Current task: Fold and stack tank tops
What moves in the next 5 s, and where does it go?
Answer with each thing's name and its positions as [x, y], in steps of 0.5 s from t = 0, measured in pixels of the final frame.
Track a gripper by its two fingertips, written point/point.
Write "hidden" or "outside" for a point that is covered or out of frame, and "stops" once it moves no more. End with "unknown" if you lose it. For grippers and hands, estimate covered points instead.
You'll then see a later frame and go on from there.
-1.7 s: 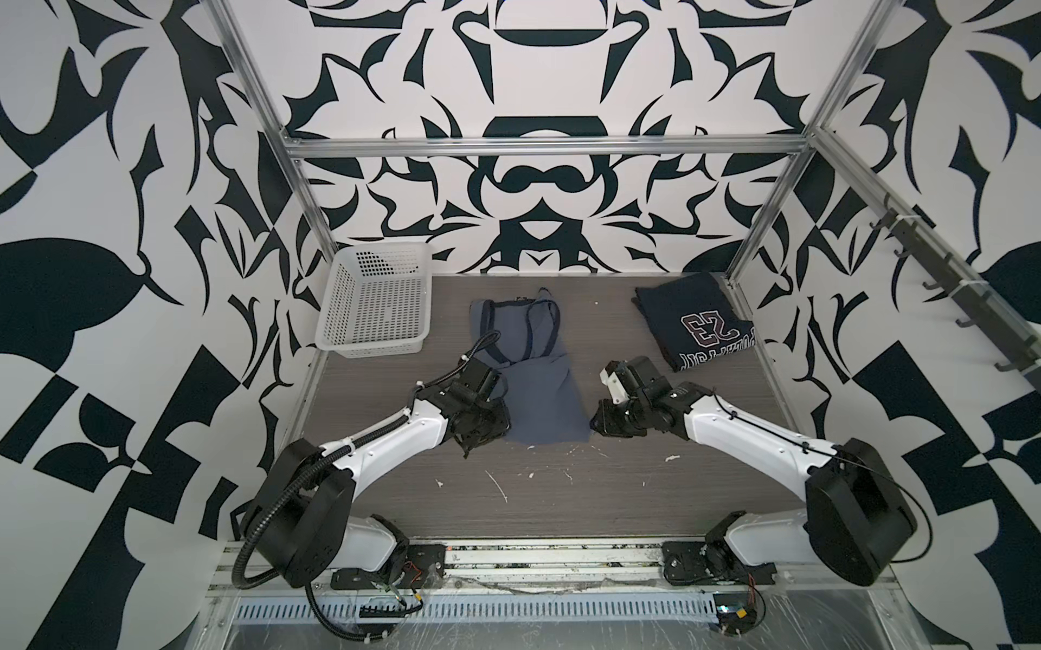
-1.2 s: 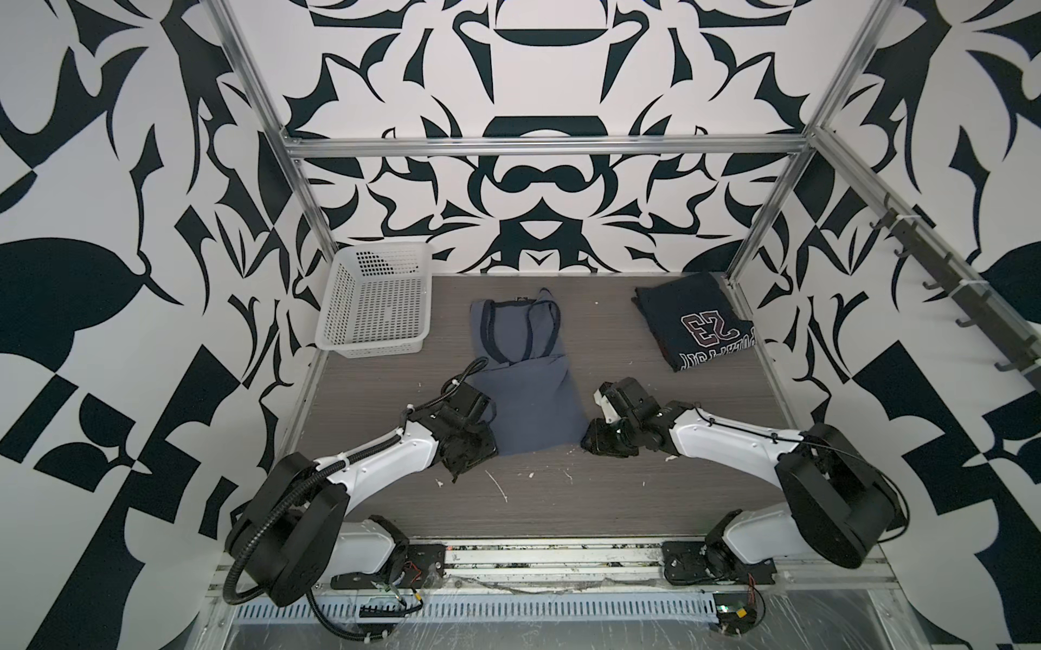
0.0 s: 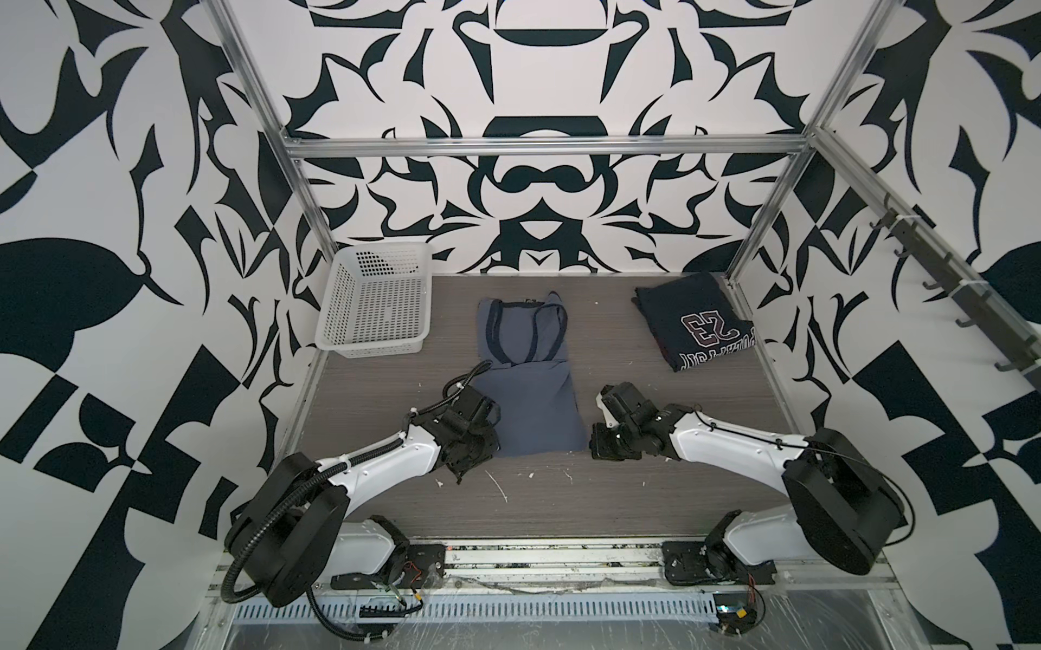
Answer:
blue-grey printed tank top: [530, 380] [529, 380] [529, 381] [534, 369] [540, 348] [537, 340] [537, 334] stops
left gripper: [498, 448]/[494, 453] [498, 448]/[494, 453] [499, 448]/[496, 453] [501, 405]/[498, 409] [501, 331]/[499, 336] [498, 301]/[495, 306] [501, 291]/[497, 296] [496, 279]/[483, 301] [507, 299]/[503, 304] [505, 301]/[500, 307] [499, 291]/[494, 299]
right gripper: [590, 445]/[592, 453] [581, 444]/[583, 452] [574, 445]/[577, 453] [580, 408]/[583, 414] [584, 339]/[587, 344] [572, 303]/[575, 308] [568, 292]/[571, 296] [573, 286]/[579, 299] [576, 305]/[579, 314] [578, 313]/[581, 321] [579, 302]/[582, 311]

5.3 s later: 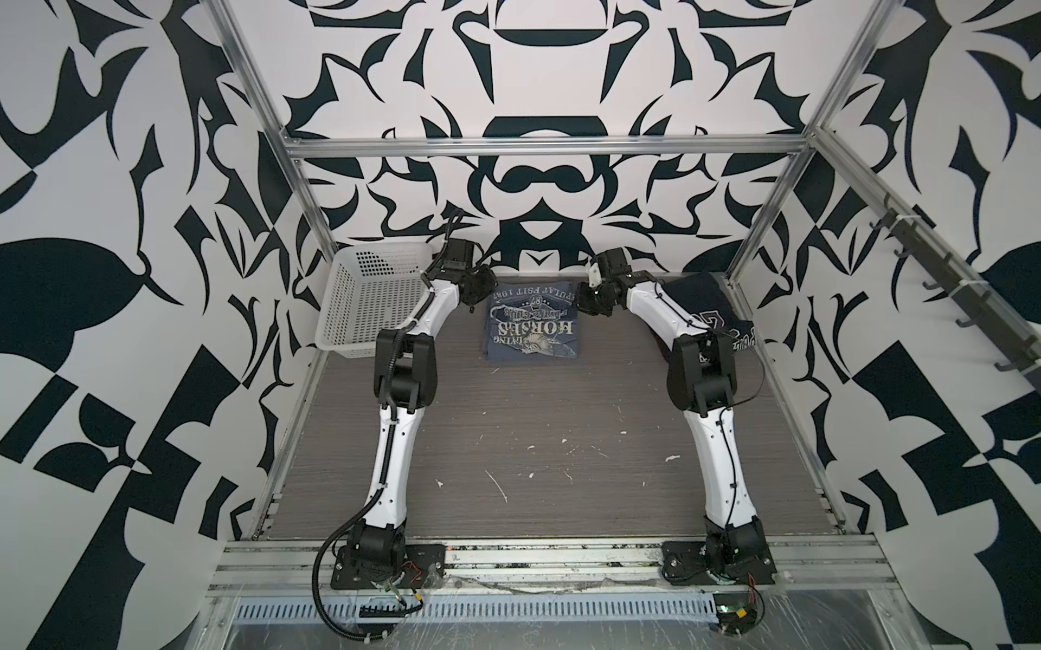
blue-grey printed tank top: [534, 323] [534, 325] [534, 325] [534, 325] [535, 327] [535, 327] [534, 328] [538, 329] [569, 328] [629, 303] [668, 296]
left gripper: [496, 283]/[491, 291] [490, 311]/[486, 318] [492, 335]/[489, 342] [494, 343]/[491, 349] [493, 343]/[490, 349] [491, 318]/[490, 333] [497, 312]/[494, 323] [507, 322]/[504, 329] [539, 327]/[536, 333] [600, 303]/[597, 310] [640, 305]/[637, 312]
right gripper: [576, 297]/[579, 305] [581, 317]/[584, 324] [570, 337]/[574, 344] [569, 346]/[572, 352] [576, 343]/[579, 349] [587, 330]/[586, 340] [575, 321]/[577, 332] [568, 327]/[572, 334] [596, 324]/[599, 330] [655, 293]/[658, 301] [687, 281]/[690, 289]

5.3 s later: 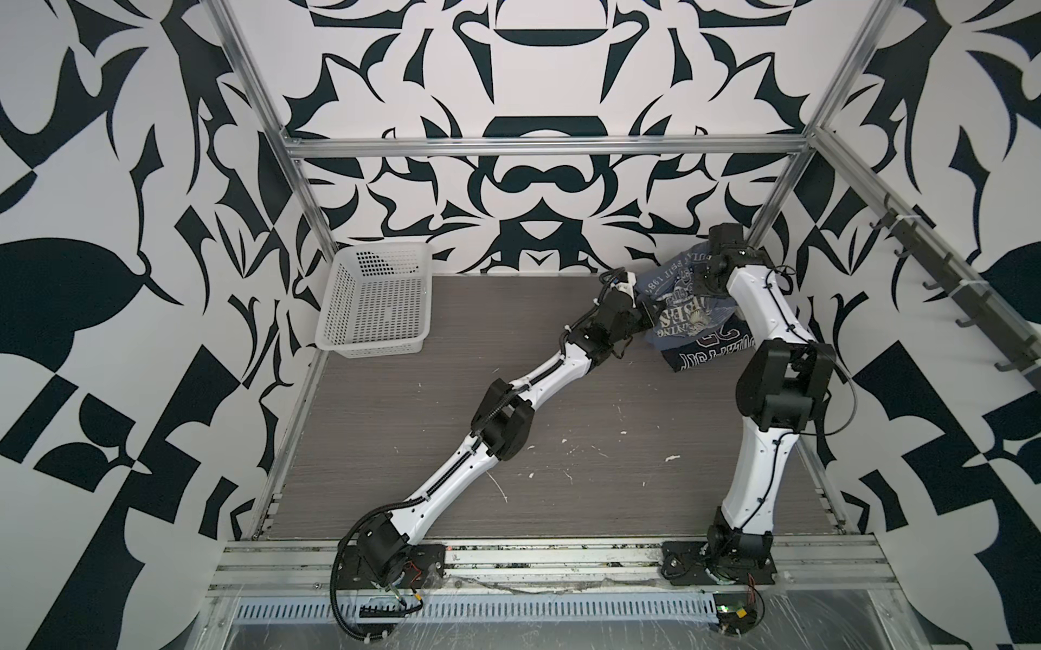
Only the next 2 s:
left gripper: [656, 315]/[652, 323] [650, 320]/[648, 333] [625, 321]/[623, 341] [475, 355]/[514, 365] [361, 383]/[428, 374]
right gripper: [696, 281]/[699, 289] [699, 293]/[704, 300] [710, 293]/[721, 300] [681, 349]/[687, 362] [652, 383]/[654, 401]

